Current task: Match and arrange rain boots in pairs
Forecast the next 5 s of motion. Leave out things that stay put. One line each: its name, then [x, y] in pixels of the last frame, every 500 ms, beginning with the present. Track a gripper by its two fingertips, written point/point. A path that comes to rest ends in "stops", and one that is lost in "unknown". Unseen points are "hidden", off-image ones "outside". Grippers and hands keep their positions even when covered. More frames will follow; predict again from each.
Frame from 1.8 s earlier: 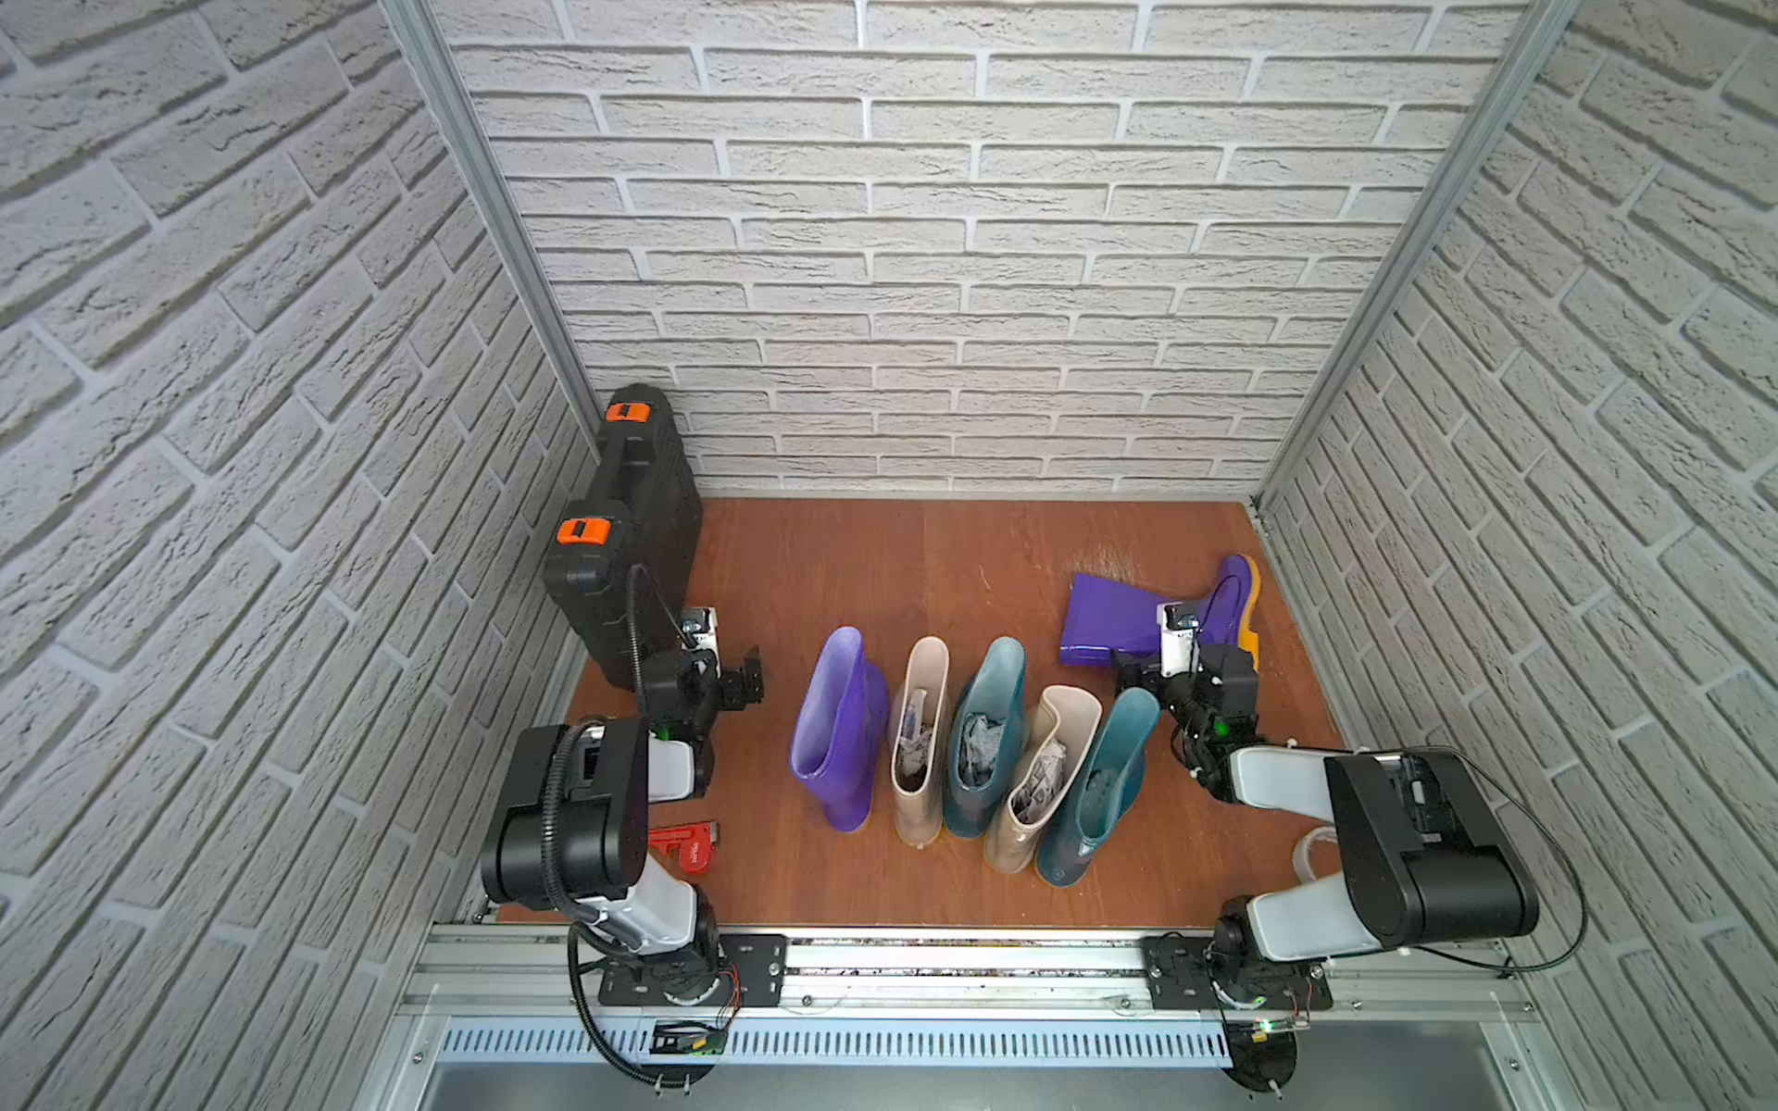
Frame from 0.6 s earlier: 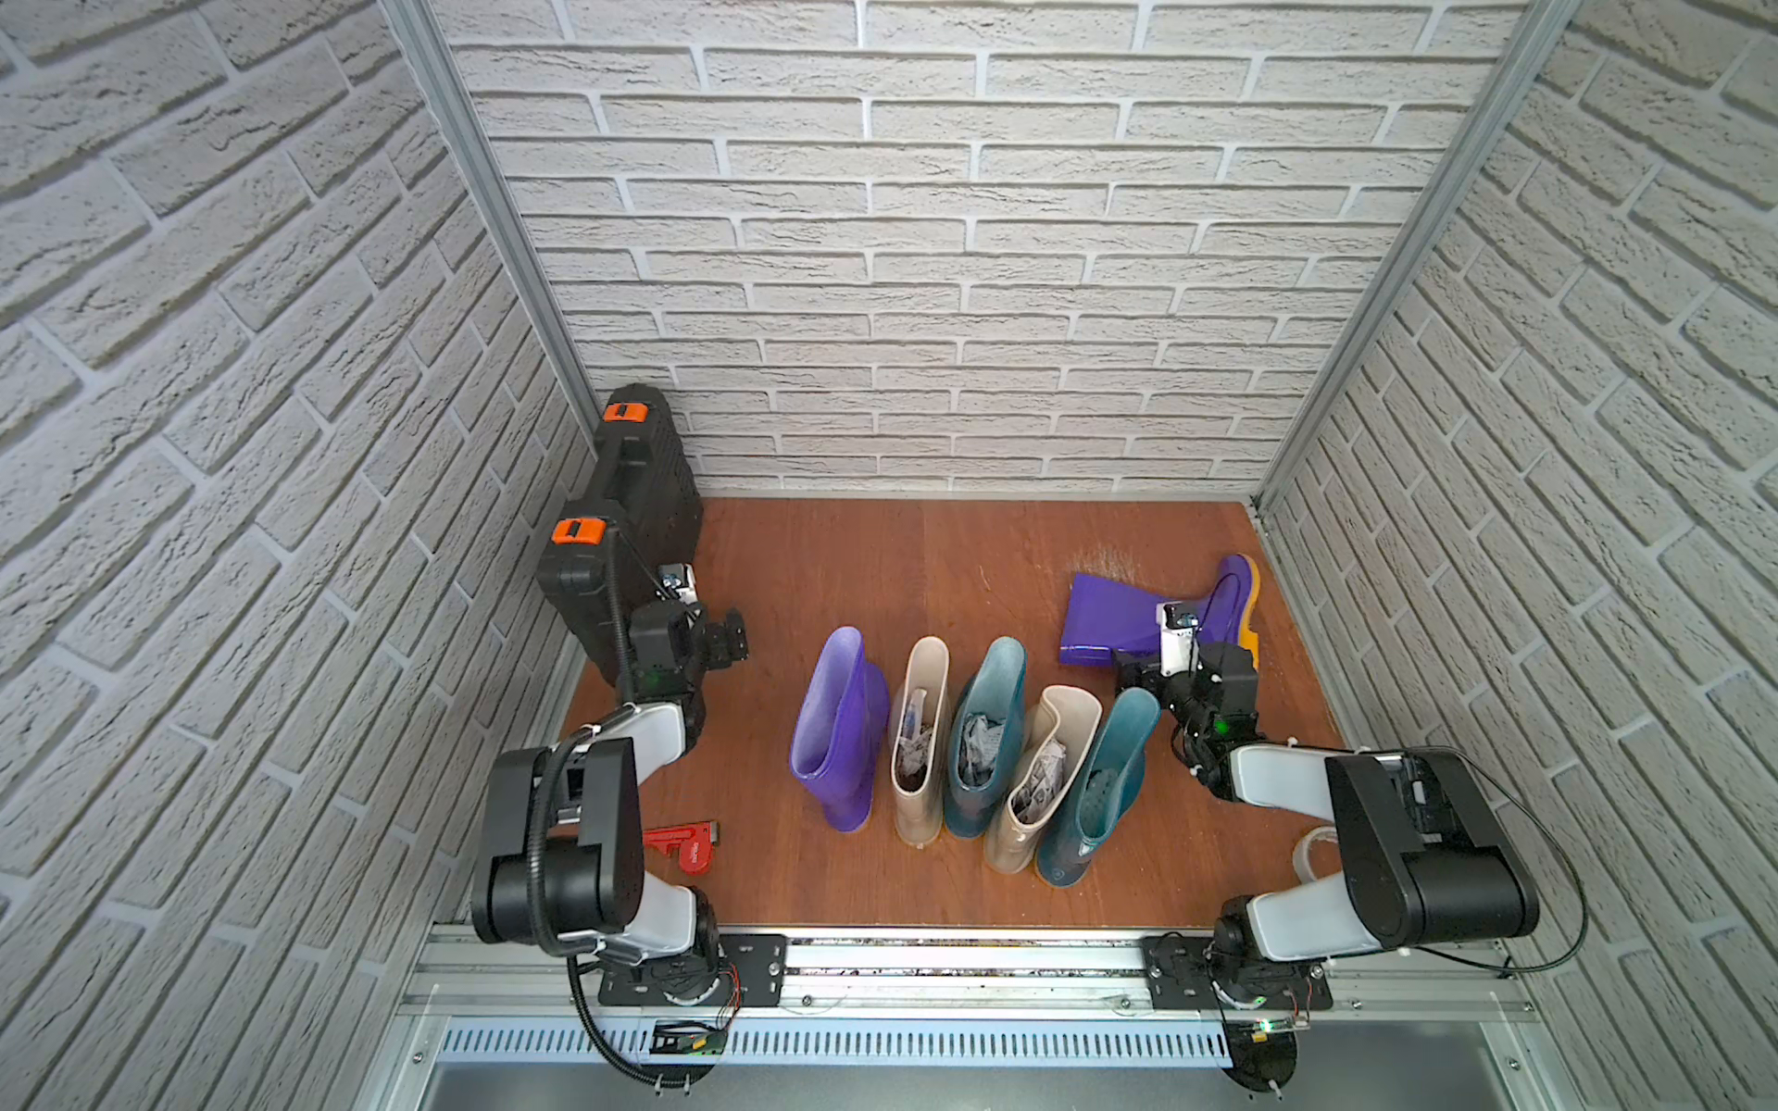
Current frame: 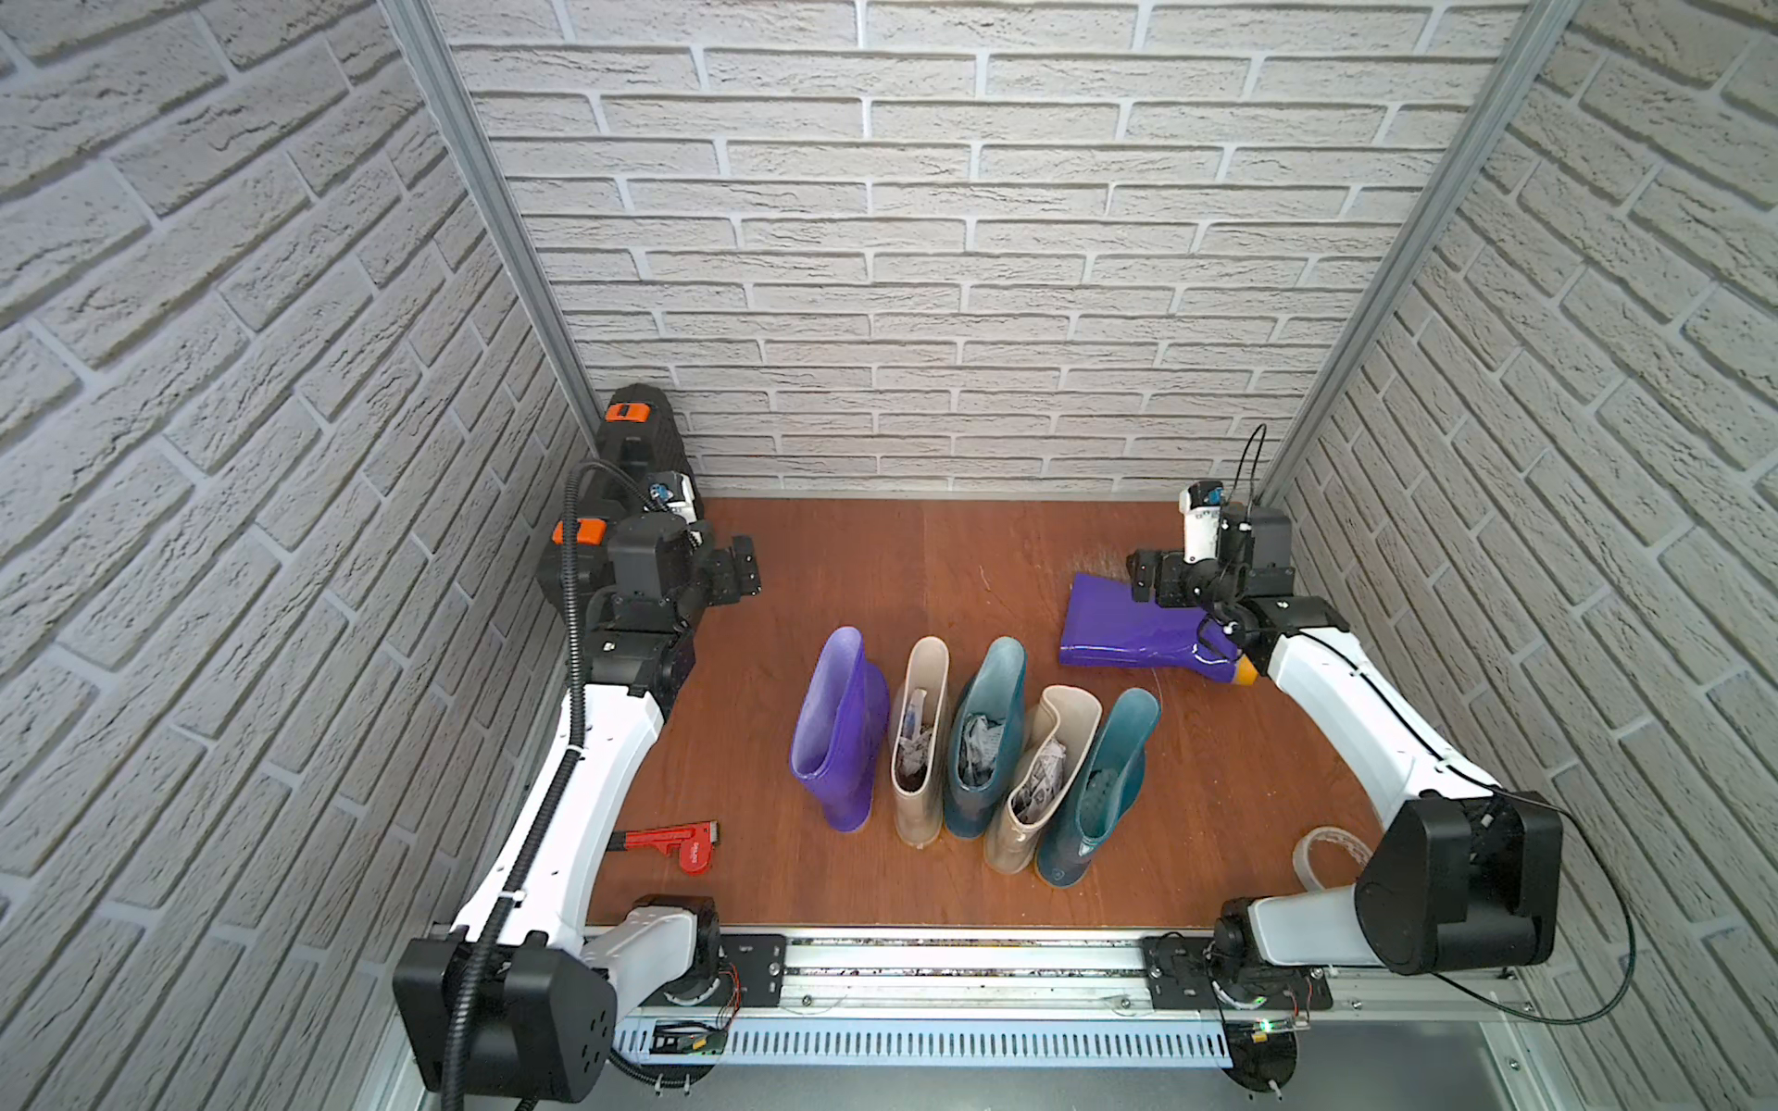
purple rain boot: [839, 728] [839, 728] [839, 728] [839, 729] [837, 724] [818, 671] [803, 589] [772, 550] [756, 555] stops
robot's left gripper: [671, 549]/[747, 541] [751, 634]/[833, 635] [777, 693]/[853, 704] [813, 699]/[839, 703] [827, 690]/[830, 691] [805, 622]/[808, 622] [787, 543]/[790, 544] [760, 503]/[763, 504] [746, 495]/[766, 498] [733, 484]/[778, 489] [745, 497]/[792, 501]
robot's right gripper: [1128, 560]/[1194, 559] [1147, 554]/[1217, 563] [1155, 592]/[1228, 601] [1150, 604]/[1218, 614] [1144, 605]/[1209, 614] [1135, 602]/[1197, 612] [1132, 600]/[1194, 610] [1125, 600]/[1185, 609] [1106, 602]/[1165, 608] [1102, 636]/[1163, 635] [1104, 657]/[1162, 637]

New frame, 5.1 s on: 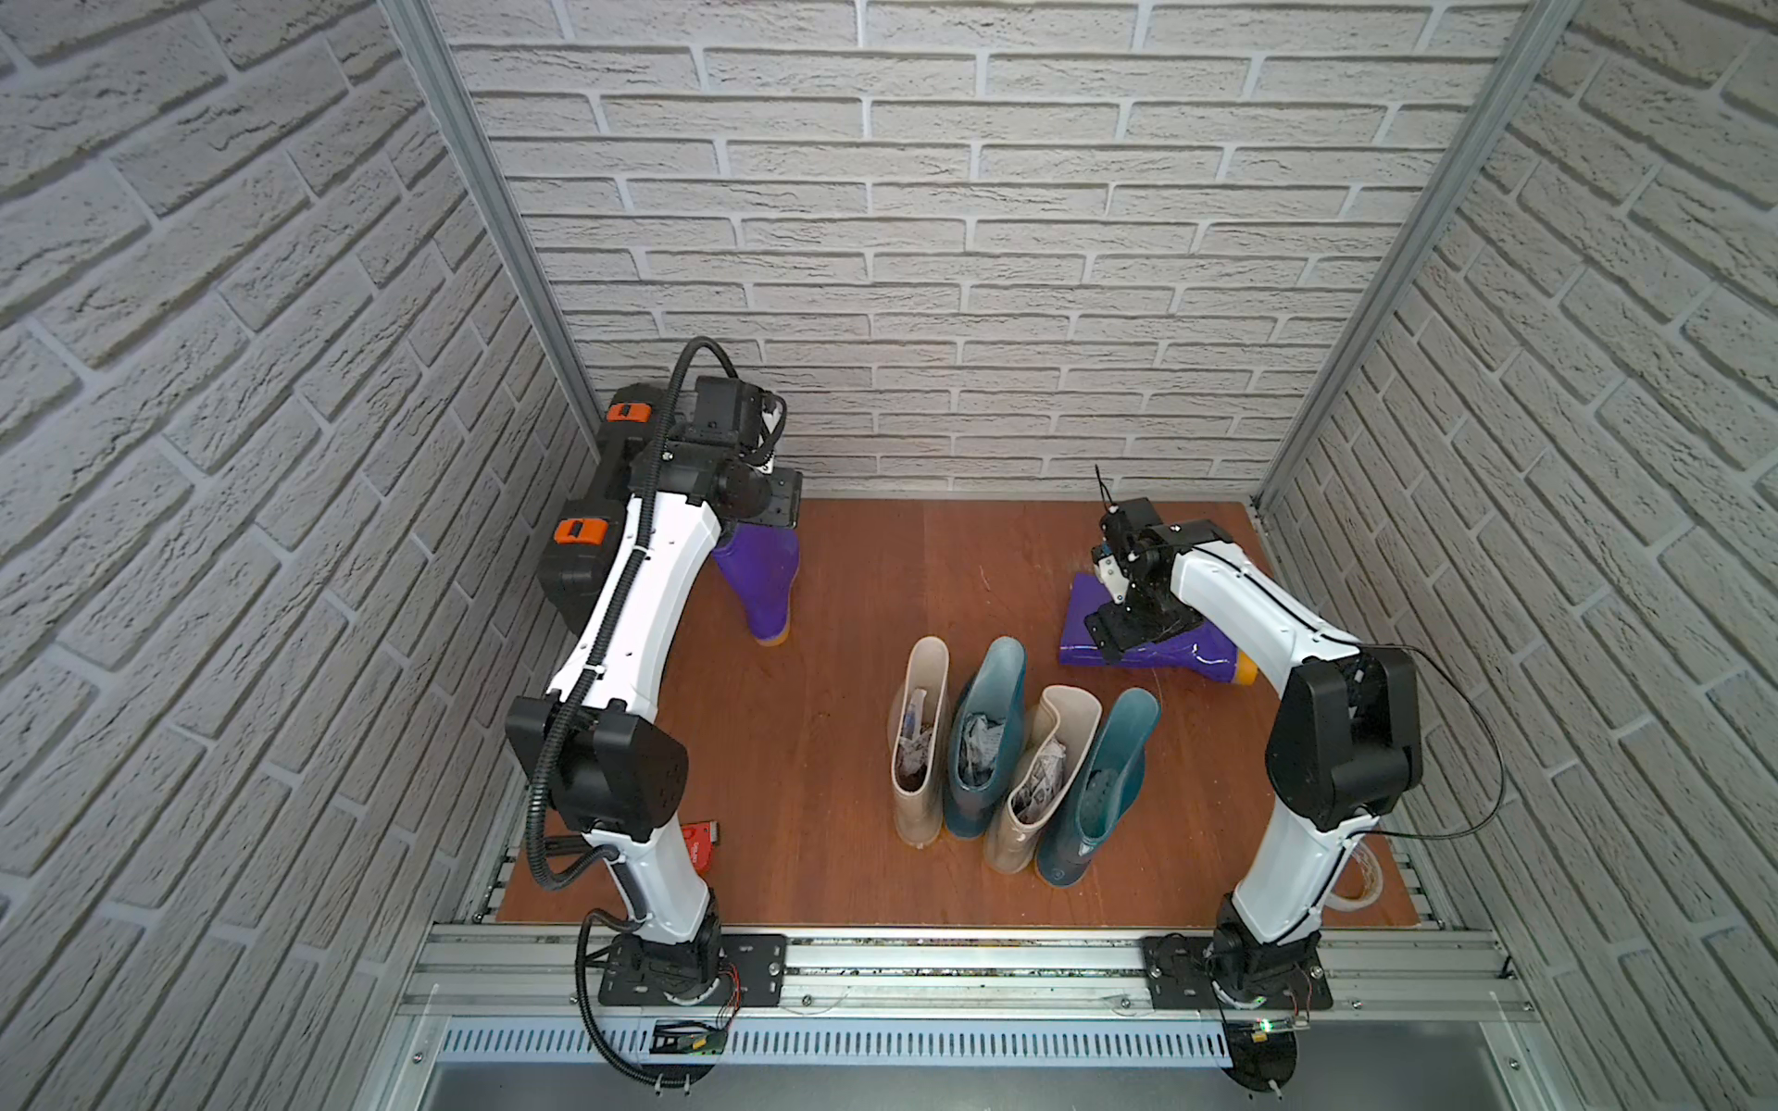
purple rain boot: [1161, 622] [1161, 622] [1161, 622] [1163, 622] [1168, 613] [1159, 590] [1111, 569] [1053, 570] [1031, 577] [1020, 582] [1017, 583]
robot's left gripper: [747, 498]/[793, 503] [748, 505]/[795, 509] [749, 507]/[795, 511] [753, 509]/[789, 512] [756, 496]/[796, 500] [819, 454]/[867, 458] [922, 483]/[970, 487] [950, 489]/[1001, 488] [960, 497]/[1012, 492] [979, 504]/[1006, 501] [995, 502]/[996, 502]
robot's right gripper: [1107, 655]/[1164, 631] [1099, 659]/[1148, 626] [1078, 662]/[1114, 629] [1090, 651]/[1097, 644] [1097, 627]/[1099, 626] [1112, 546]/[1114, 545] [1071, 525]/[1073, 524] [1024, 528]/[1025, 528] [1009, 527]/[1011, 526] [993, 544]/[994, 543] [989, 548]/[996, 543]

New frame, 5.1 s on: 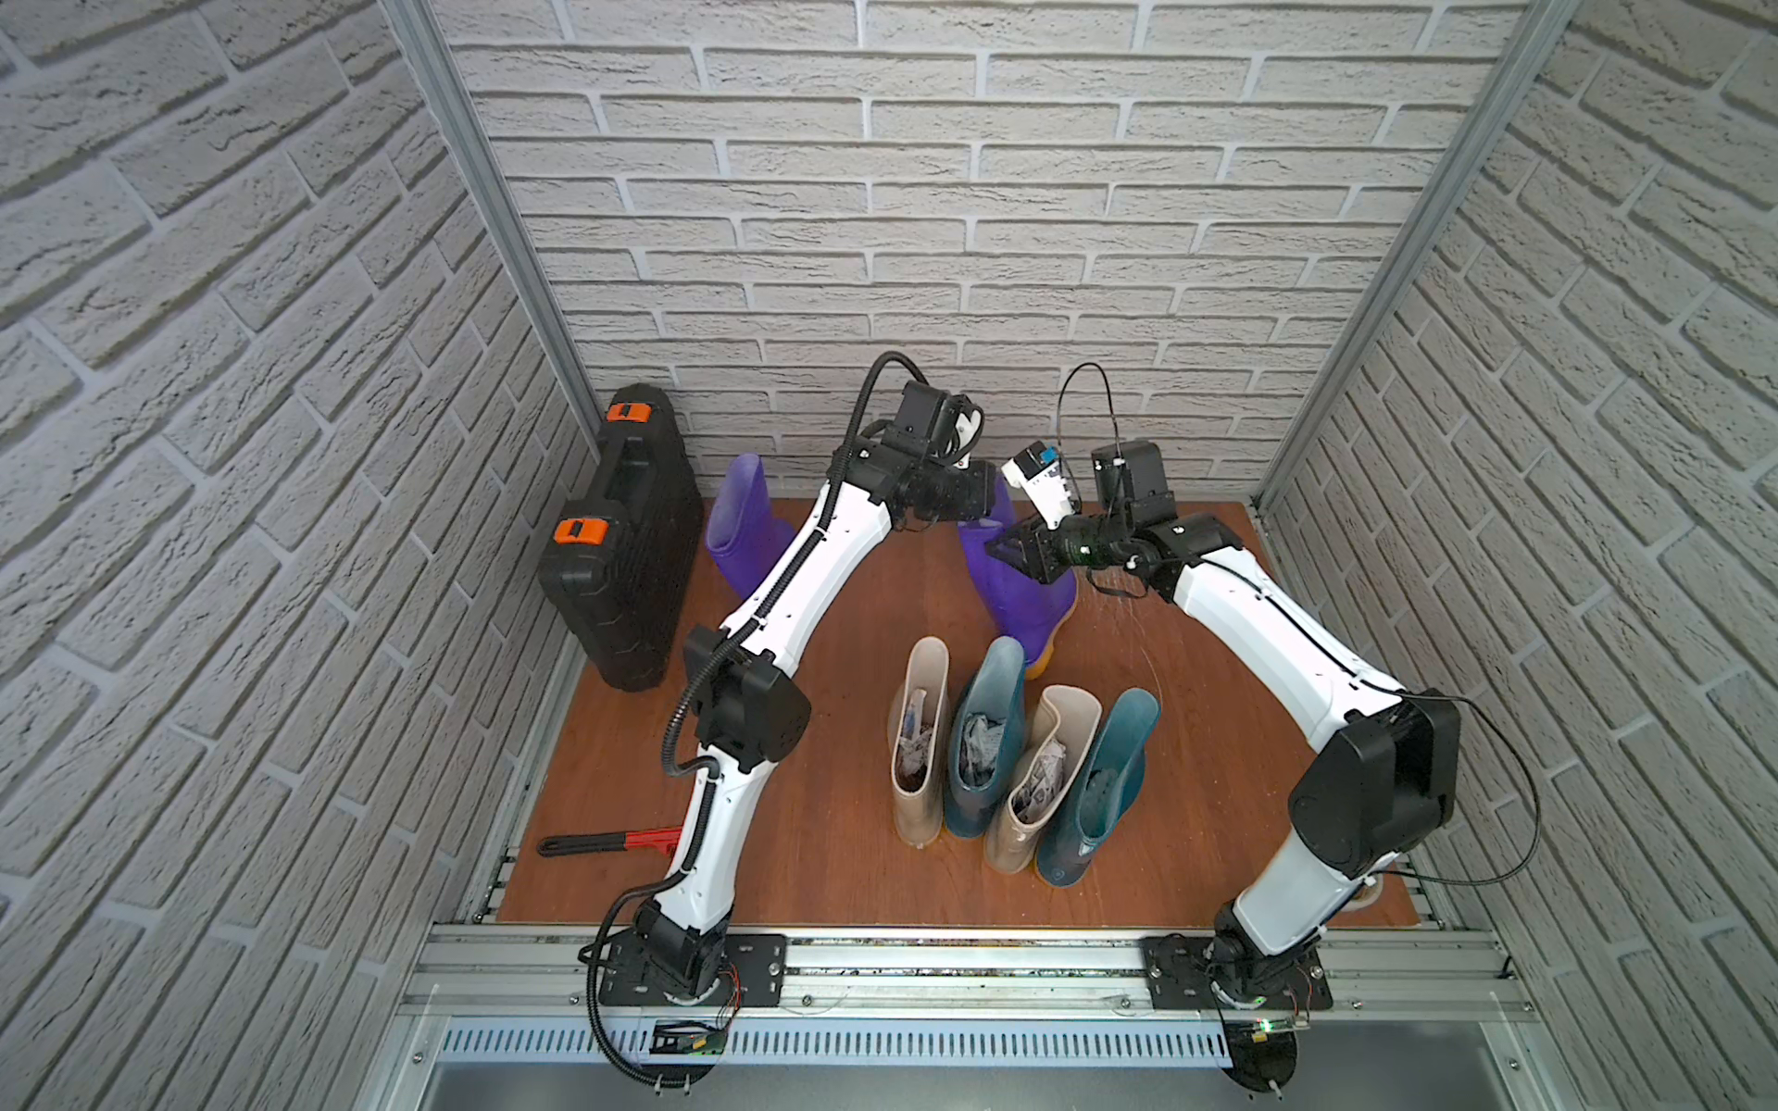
purple rain boot: [1017, 583] [992, 583] [928, 574] [876, 576] [840, 574] [829, 565] stops
robot's left gripper: [996, 503]/[997, 503] [980, 498]/[982, 498] [917, 484]/[918, 484] [859, 490]/[861, 490] [841, 487]/[843, 487] [821, 475]/[823, 475] [812, 481]/[814, 481] [805, 480]/[806, 480] [813, 482]/[821, 482] [818, 477]/[843, 479] [839, 497]/[883, 503]
robot's right gripper: [988, 547]/[998, 539] [1005, 540]/[1027, 520] [1026, 568]/[1055, 553] [1037, 581]/[1067, 567] [1038, 583]/[1069, 570] [1040, 589]/[1070, 577] [1040, 598]/[1071, 586] [1040, 598]/[1071, 587] [1040, 602]/[1070, 591] [1040, 603]/[1072, 592] [1050, 594]/[1089, 584]

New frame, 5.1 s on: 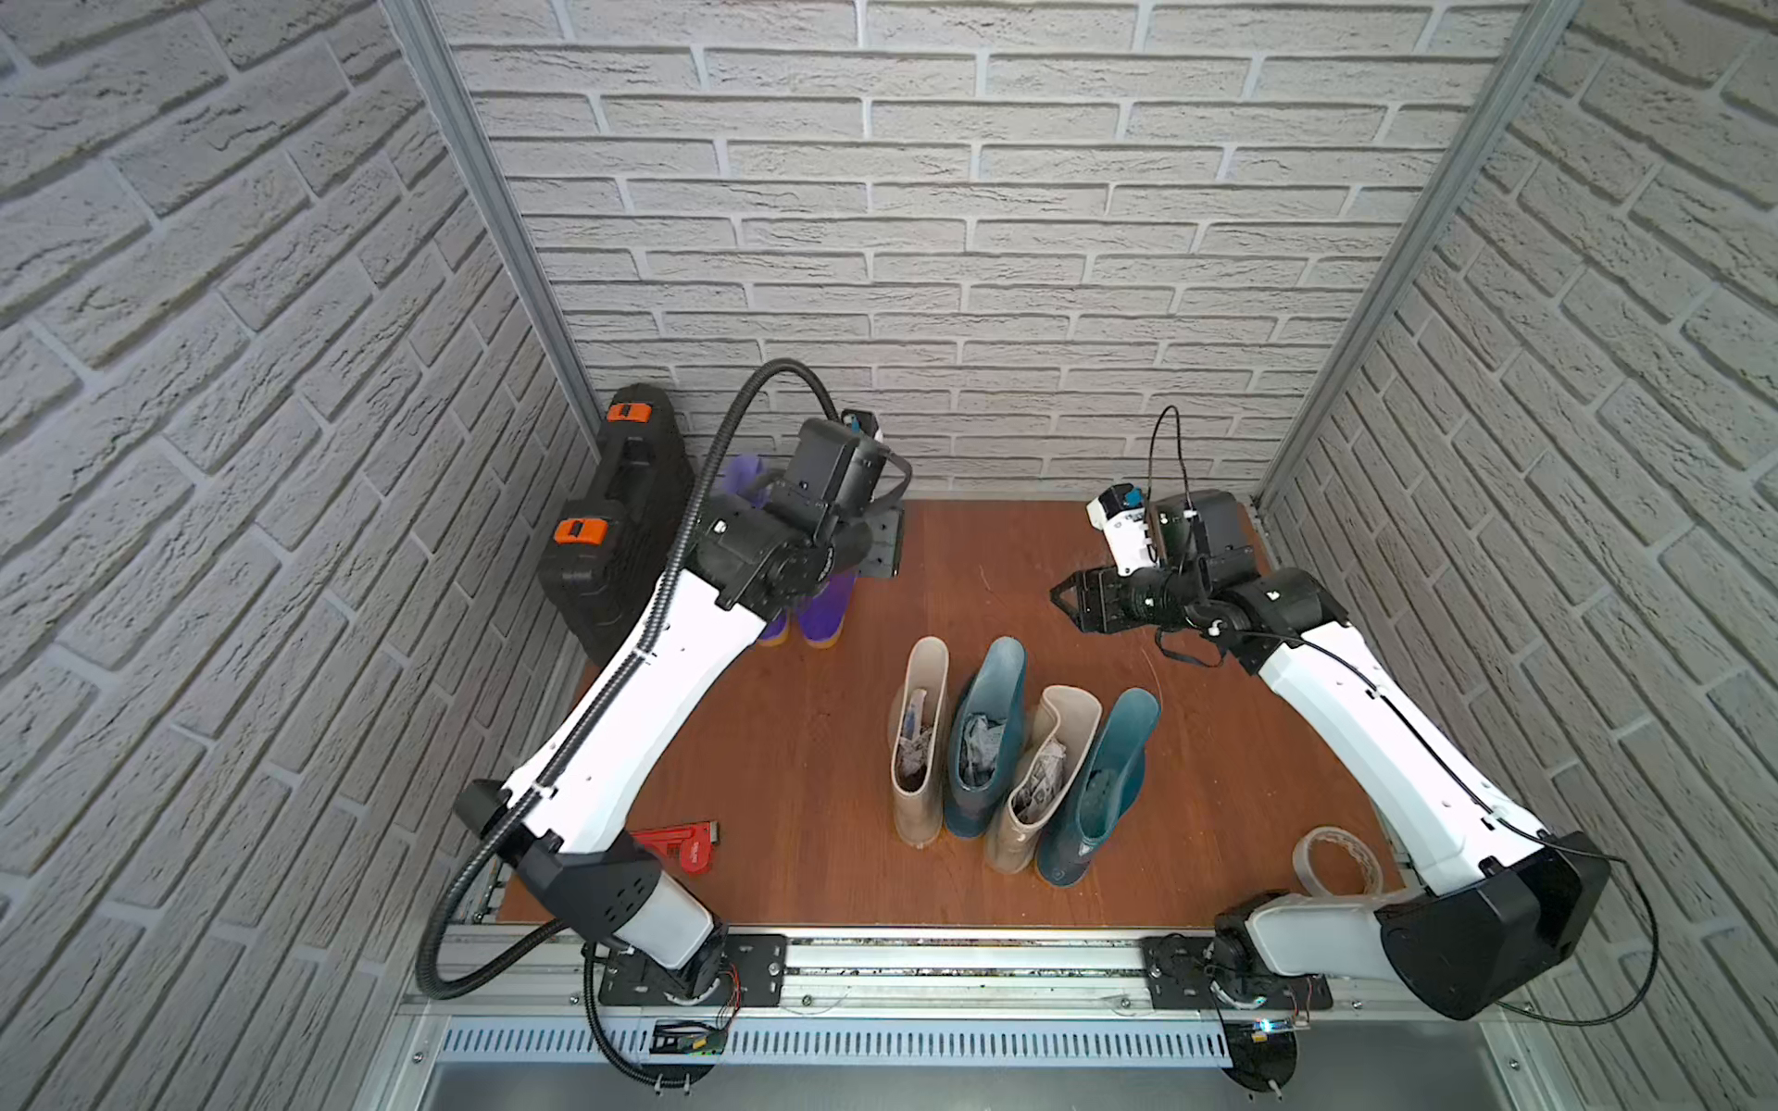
beige rain boot: [920, 742] [920, 742] [921, 742] [925, 744] [913, 724] [925, 653] [948, 580] [938, 549] [930, 547] stops
robot's left gripper: [846, 527]/[895, 533] [876, 674]/[934, 685] [900, 692]/[943, 701] [923, 701]/[924, 702] [904, 660]/[905, 661] [919, 590]/[920, 590] [943, 516]/[945, 516] [937, 495]/[938, 495] [932, 491]/[933, 491] stops
robot's right gripper: [1052, 596]/[1092, 587] [1065, 615]/[1107, 608] stops

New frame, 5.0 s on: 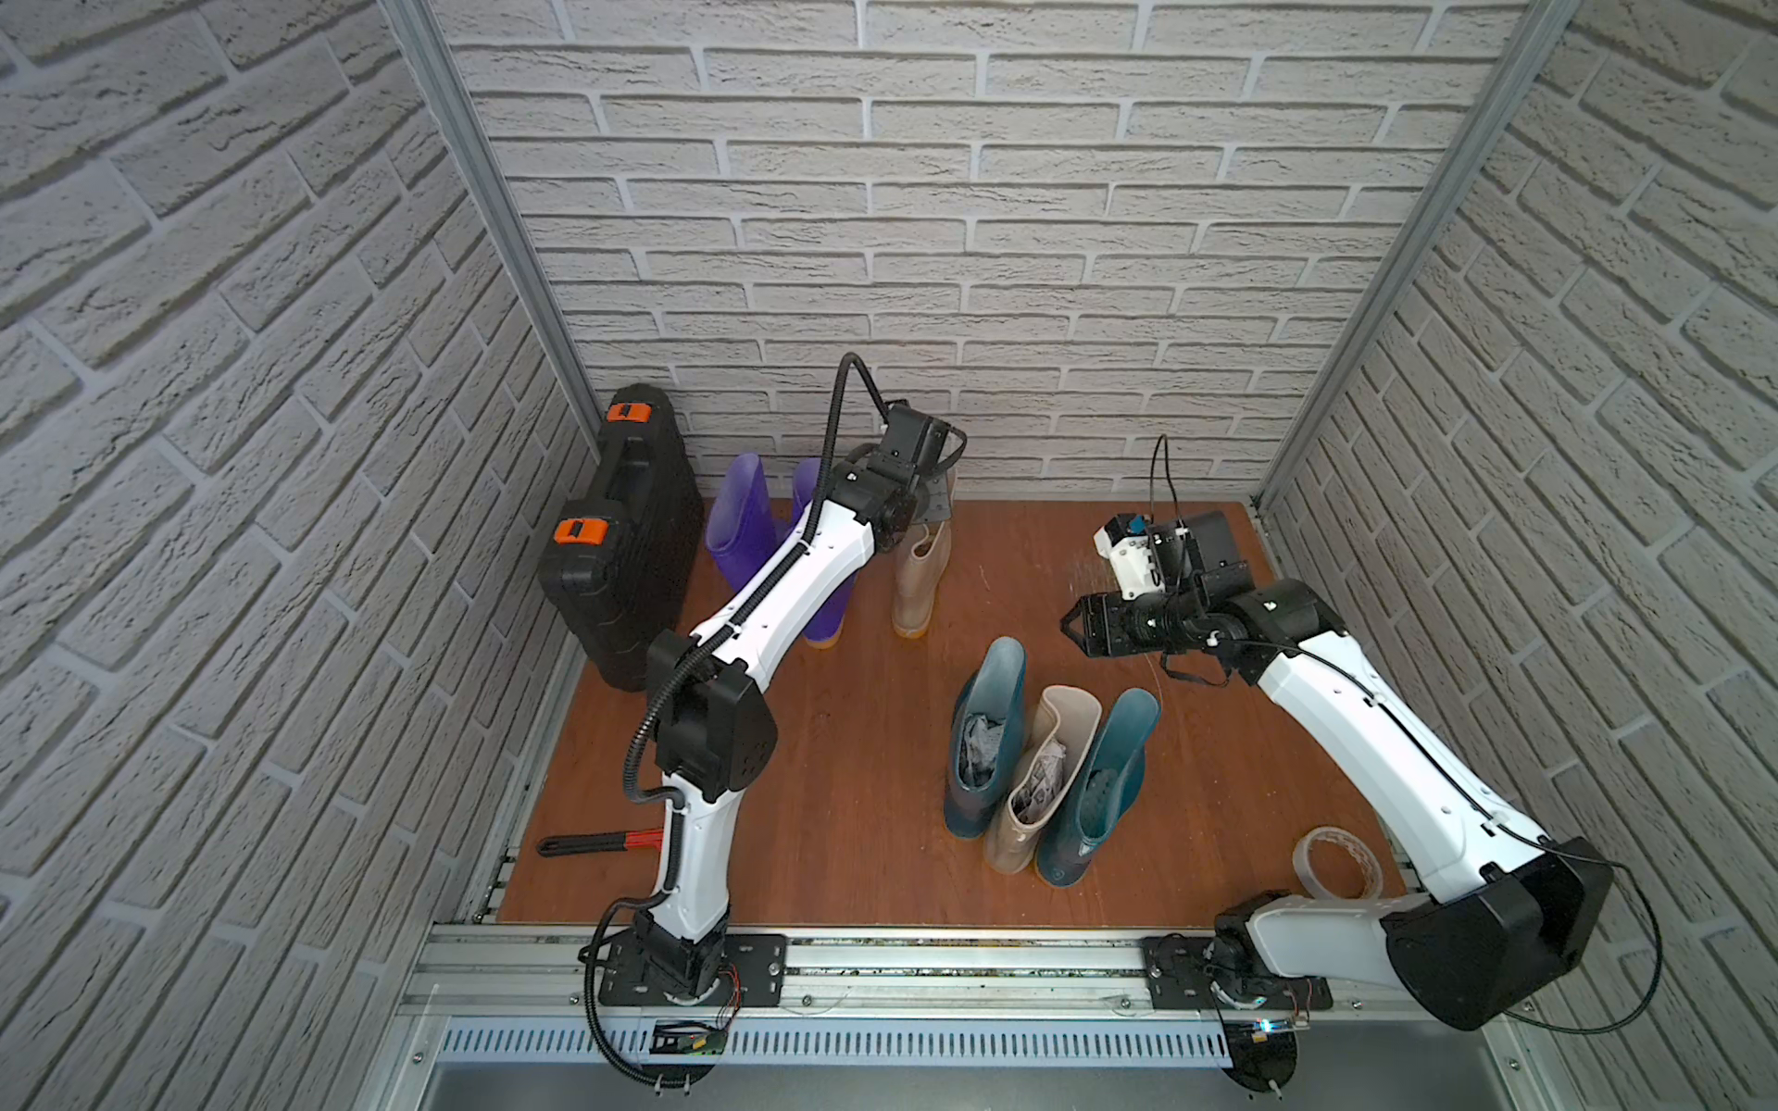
beige rain boot: [1042, 778] [1042, 778] [1042, 778] [1042, 778] [1042, 778] [1042, 773] [1045, 753] [1050, 699] [1043, 655] [1040, 618] [1042, 583]
robot's left gripper: [921, 494]/[922, 494] [915, 496]/[916, 496] [908, 489]/[924, 486] [903, 479]/[933, 475] [892, 483]/[929, 480] [893, 491]/[932, 490] [888, 491]/[929, 490] [885, 507]/[926, 506] stops
robot's right gripper: [1062, 626]/[1104, 621] [1062, 626]/[1104, 621] [1067, 613]/[1110, 607] [1101, 657]/[1136, 644] [1070, 699]/[1095, 682] [1069, 695]/[1072, 692] [1068, 672]/[1070, 671] [1058, 620]/[1060, 618] [1040, 566]/[1041, 564] [1027, 521]/[1028, 519] [1015, 495]/[1016, 494]

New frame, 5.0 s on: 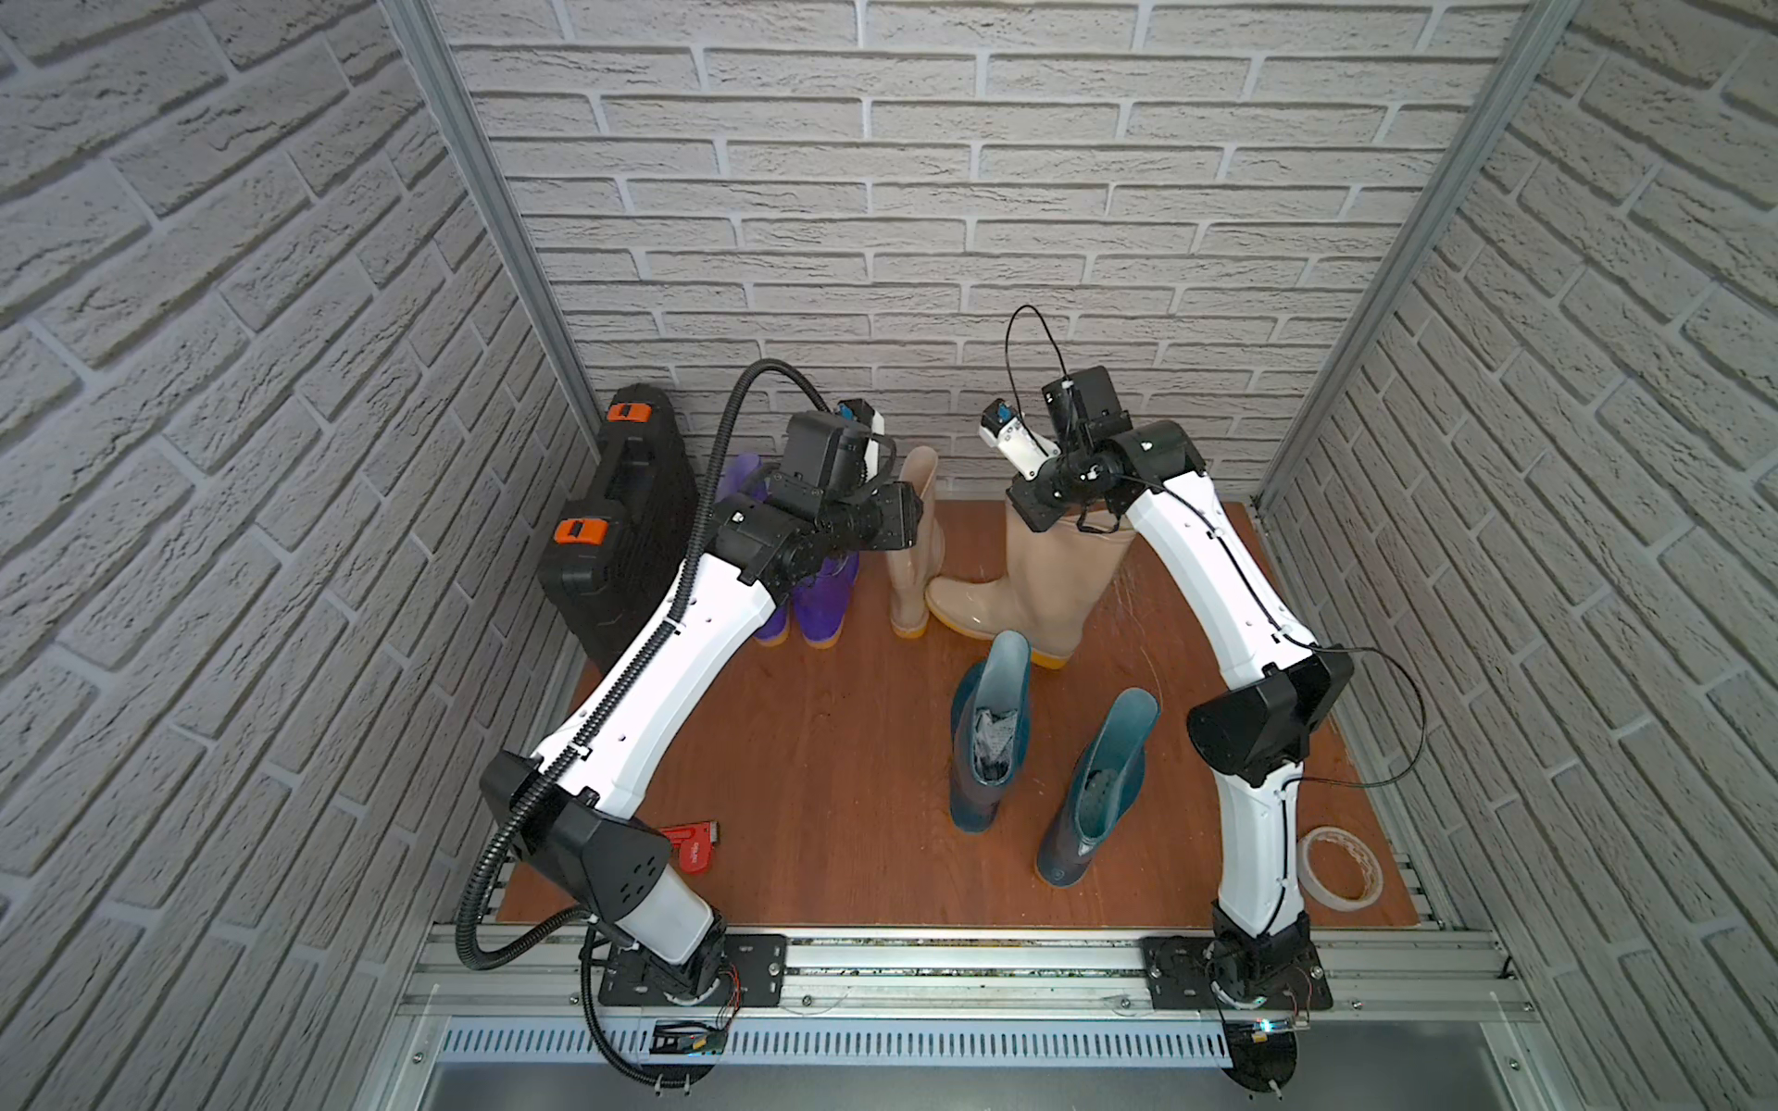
beige rain boot: [1042, 583] [1053, 575] [992, 542] [983, 553] [1007, 564] [983, 561] [970, 561] stops
robot's left gripper: [880, 510]/[921, 509] [874, 508]/[914, 506] [873, 511]/[913, 509] [882, 508]/[927, 509] [954, 500]/[991, 508] [979, 516]/[1017, 526] [970, 529]/[1007, 538] [982, 529]/[983, 530] [966, 517]/[1001, 525] [963, 498]/[1013, 512] [962, 486]/[1011, 507]
robot's right gripper: [1015, 495]/[1016, 494] [1038, 486]/[1040, 485] [1030, 478]/[1031, 477] [1018, 483]/[1019, 482] [1013, 484]/[1015, 483] [1002, 487]/[1004, 486] [990, 486]/[991, 485] [986, 453]/[1001, 451] [1025, 448]/[1053, 448] [1033, 495]/[1063, 496] [1047, 507]/[1078, 509]

